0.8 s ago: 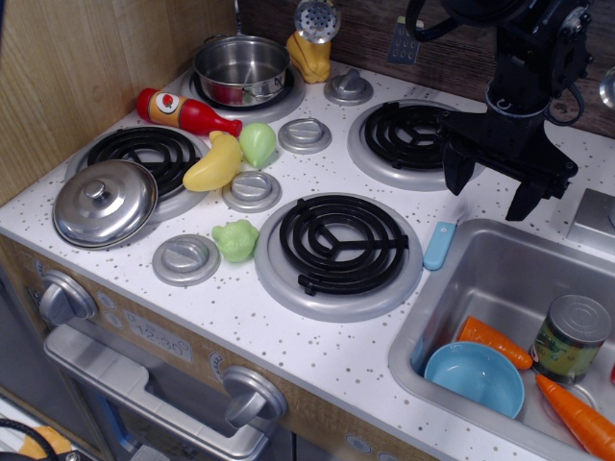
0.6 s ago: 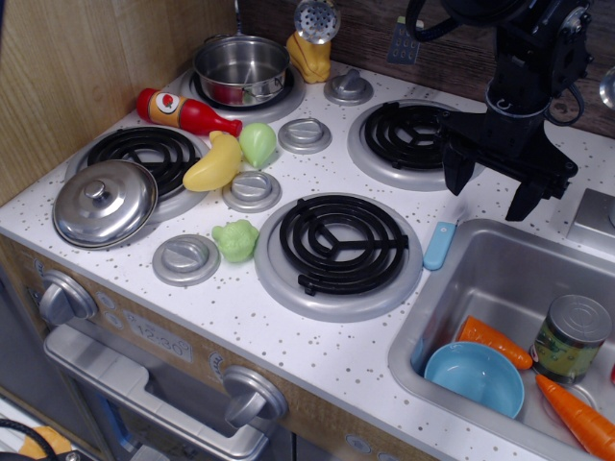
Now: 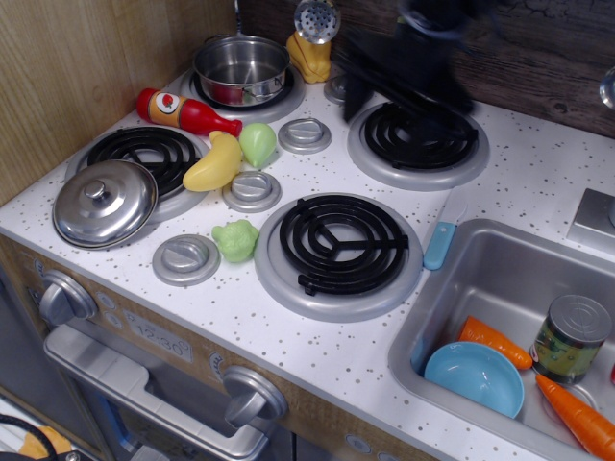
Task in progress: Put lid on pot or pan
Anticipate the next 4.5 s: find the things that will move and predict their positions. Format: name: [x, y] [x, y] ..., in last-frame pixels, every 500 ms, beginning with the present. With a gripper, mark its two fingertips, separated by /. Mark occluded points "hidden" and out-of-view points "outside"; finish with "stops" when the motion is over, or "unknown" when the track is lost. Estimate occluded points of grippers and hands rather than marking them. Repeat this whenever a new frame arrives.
silver metal lid: [105, 204] [105, 204] [105, 204] [105, 204] [105, 204] [126, 153] [147, 103] [178, 73] [214, 57] [240, 44]
black robot gripper: [348, 120]/[418, 146] [169, 106]/[228, 146] [73, 144]/[132, 174] [46, 170]/[104, 197] [65, 189]/[119, 217] [100, 144]/[136, 163] [135, 100]/[152, 110] [169, 74]/[179, 81] [204, 62]/[214, 70] [229, 54]/[238, 62]

